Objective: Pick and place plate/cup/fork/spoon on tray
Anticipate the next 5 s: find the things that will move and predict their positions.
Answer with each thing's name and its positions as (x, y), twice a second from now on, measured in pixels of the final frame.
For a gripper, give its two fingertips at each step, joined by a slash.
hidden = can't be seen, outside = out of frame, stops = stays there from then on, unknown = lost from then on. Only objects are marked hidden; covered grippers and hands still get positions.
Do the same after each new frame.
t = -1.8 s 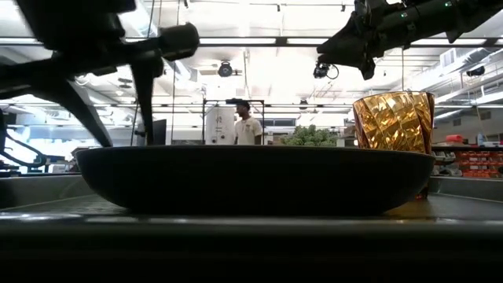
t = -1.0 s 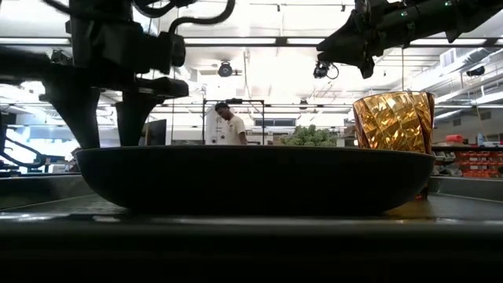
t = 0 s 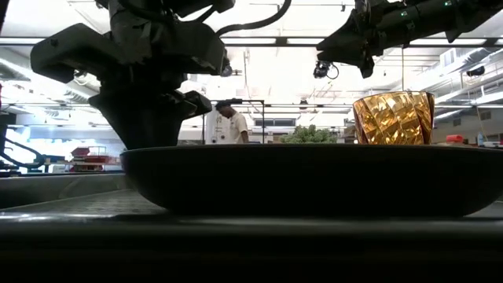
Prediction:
black plate: (316, 180) (325, 180) (335, 180) (344, 180) stops
robot's left gripper: (165, 173)/(149, 172) (178, 169)/(162, 168) (167, 144)/(154, 146) (156, 132)/(144, 135) (159, 99)/(151, 98) (164, 91)/(159, 88) (182, 86)/(180, 83) (184, 58)/(182, 54) (177, 76)/(176, 71) (165, 73)/(164, 68) (157, 74)/(155, 68)
robot's right gripper: (316, 48)/(317, 56) (316, 48)/(317, 56) (317, 49)/(319, 57) (317, 47)/(318, 55) (303, 53)/(306, 61) (300, 51)/(302, 59) (300, 53)/(303, 60) (299, 37)/(302, 46) (305, 21)/(307, 31) (304, 26)/(306, 35) (283, 34)/(286, 42)

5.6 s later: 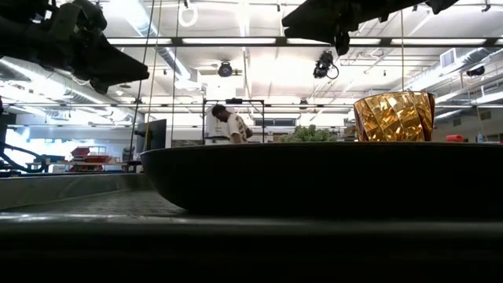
black plate: (344, 180) (344, 180) (344, 180) (344, 180) (344, 180) (344, 180) (356, 180) (371, 179) (389, 179) (411, 178) (414, 178)
robot's left gripper: (149, 74)/(148, 69) (148, 79)/(147, 72) (147, 107)/(145, 100) stops
robot's right gripper: (282, 25)/(285, 34) (281, 21)/(284, 30) (280, 33)/(283, 42) (248, 39)/(251, 49) (218, 81)/(224, 91) (155, 124)/(165, 129) (149, 158)/(160, 160) (163, 166)/(175, 168) (171, 170)/(182, 171) (183, 176)/(193, 177) (178, 60)/(187, 67)

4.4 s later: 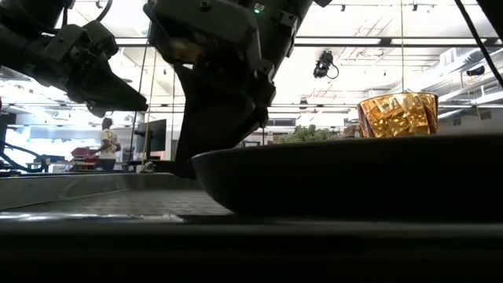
robot's left gripper: (148, 107)/(146, 101) (148, 106)/(146, 100) (148, 107)/(146, 100) (146, 111)/(145, 104) (149, 106)/(149, 97) (155, 103)/(155, 94) (163, 121)/(166, 112) (185, 138)/(192, 134) (182, 149)/(189, 145) (179, 152)/(188, 148) (175, 166)/(186, 166)
robot's right gripper: (184, 177)/(194, 177) (177, 81)/(186, 87) (217, 7)/(224, 11) (248, 11)/(253, 17) (283, 7)/(286, 13) (308, 33)/(311, 38) (307, 34)/(310, 39) (306, 45)/(308, 48) (304, 41)/(306, 44) (302, 38)/(305, 42) (300, 34)/(303, 38)

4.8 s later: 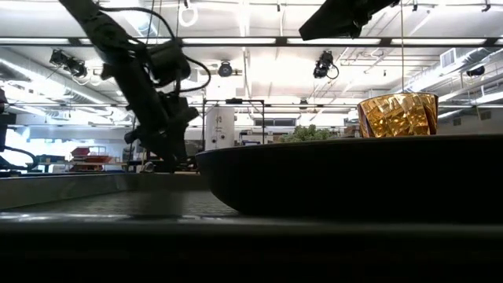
robot's left gripper: (176, 165)/(186, 162) (176, 173)/(188, 174) (177, 177)/(188, 177) (172, 174)/(182, 174) (170, 180)/(178, 181) (170, 187)/(176, 188) (177, 184)/(178, 185) (209, 168)/(210, 168) (217, 170)/(217, 170) (233, 161)/(234, 160) (243, 155)/(243, 154)
robot's right gripper: (300, 34)/(303, 38) (299, 31)/(302, 36) (299, 29)/(301, 34) (297, 26)/(299, 31) (296, 23)/(298, 29) (296, 21)/(298, 28) (296, 21)/(297, 27) (296, 20)/(297, 26) (295, 15)/(297, 22) (298, 11)/(300, 19) outside

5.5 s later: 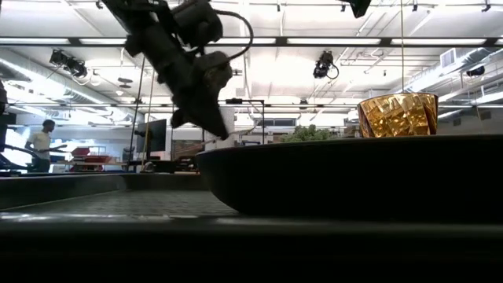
metal fork with orange handle: (217, 138) (210, 134) (209, 131) (211, 119) (216, 130) (231, 127) (236, 119) (194, 151) (152, 183) (166, 200) (188, 202)
robot's left gripper: (228, 137)/(229, 136) (222, 133)/(222, 132) (219, 128)/(220, 128) (223, 114)/(224, 113) (227, 122)/(228, 121) (242, 118)/(244, 116) (251, 119)/(252, 118) (186, 131)/(189, 130) (173, 177)/(175, 176) (187, 196)/(190, 195) (198, 196)/(208, 192)

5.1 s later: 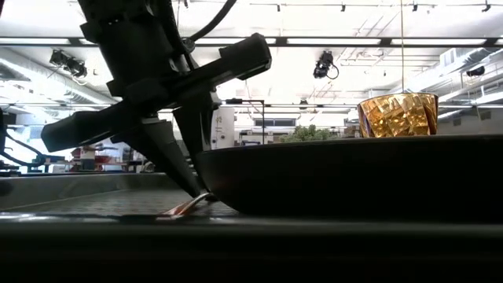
robot's left gripper: (198, 197)/(210, 192) (183, 200)/(212, 191) (194, 157)/(215, 149) (218, 146)/(235, 141) (224, 141)/(237, 139) (226, 139)/(237, 138) (231, 129)/(238, 132) (213, 131)/(219, 136) (198, 125)/(203, 131) (191, 151)/(194, 152) (178, 161)/(187, 161)
robot's right gripper: outside outside outside outside (327, 7)/(322, 12) (324, 12)/(322, 15) (317, 39)/(319, 40) (317, 40)/(319, 41) (318, 41)/(319, 43) (317, 37)/(318, 39) (317, 31)/(317, 34)

